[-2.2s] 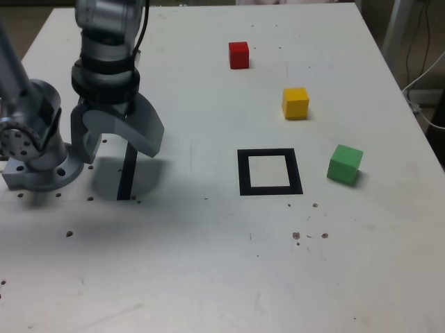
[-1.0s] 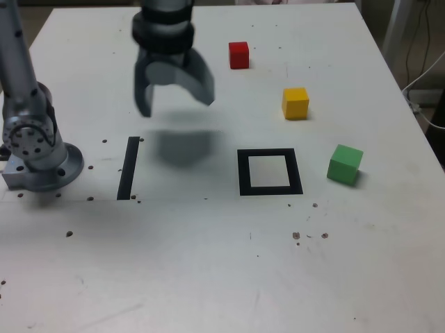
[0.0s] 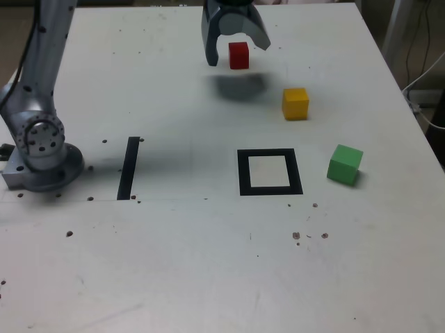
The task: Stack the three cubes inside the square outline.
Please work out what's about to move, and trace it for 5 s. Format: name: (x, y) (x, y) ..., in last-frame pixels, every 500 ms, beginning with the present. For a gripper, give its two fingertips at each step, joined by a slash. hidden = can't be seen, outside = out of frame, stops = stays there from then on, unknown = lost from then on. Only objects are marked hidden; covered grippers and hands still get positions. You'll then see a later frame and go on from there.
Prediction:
red cube: (238, 56) (238, 56) (238, 56) (238, 56) (235, 56) (238, 62) (238, 100) (250, 140) (261, 163) (265, 164) (267, 164)
gripper: (262, 61)/(216, 58) (262, 60)/(219, 55) (240, 65)/(223, 62) (240, 66)/(226, 63) (240, 67)/(226, 64) (247, 73)/(231, 69) (247, 115)/(228, 112) (260, 156)/(240, 152) (270, 182)/(250, 177) (301, 182)/(255, 172) (310, 178)/(250, 165)

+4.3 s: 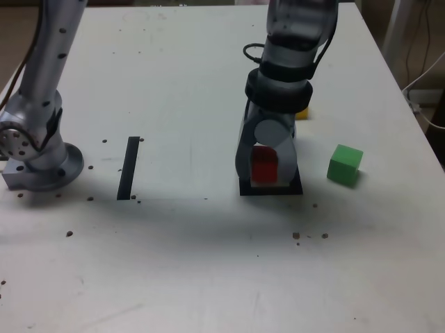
yellow cube: (296, 103) (296, 103) (296, 103) (296, 103) (296, 103) (296, 103) (290, 104) (279, 107) (273, 122) (271, 137) (272, 142)
gripper: (274, 178)/(254, 174) (311, 188)/(252, 174) (304, 142)/(247, 133) (316, 110)/(263, 100) (303, 117)/(278, 112) (298, 115)/(283, 112) (296, 116)/(281, 113) (288, 117)/(270, 113) (280, 146)/(261, 141) (279, 155)/(260, 150) (279, 159)/(260, 154)

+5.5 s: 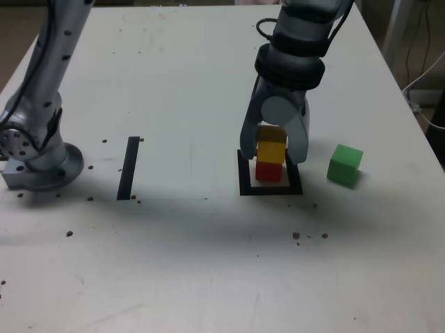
green cube: (345, 164) (345, 164) (345, 164) (345, 164) (345, 164) (345, 164) (345, 164) (339, 164) (337, 147) (308, 86) (283, 100)
gripper: (315, 169)/(255, 151) (316, 156)/(255, 139) (345, 100)/(279, 88) (404, 128)/(334, 111) (393, 156)/(329, 133) (376, 184)/(324, 161) (346, 178)/(327, 169) (346, 178)/(327, 169) (346, 165)/(327, 157) (325, 99)/(302, 95) (287, 118)/(264, 114)

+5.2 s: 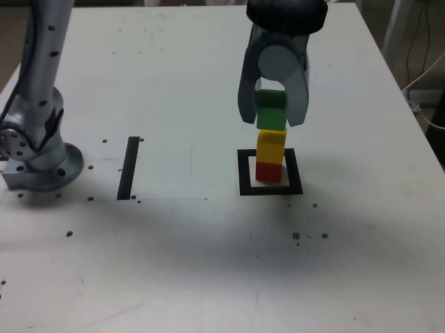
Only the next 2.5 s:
green cube: (271, 110) (272, 118) (273, 122) stops
gripper: (283, 123)/(261, 119) (283, 134)/(261, 128) (296, 137)/(261, 128) (315, 141)/(254, 124) (262, 96)/(195, 84) (214, 120)/(151, 114)

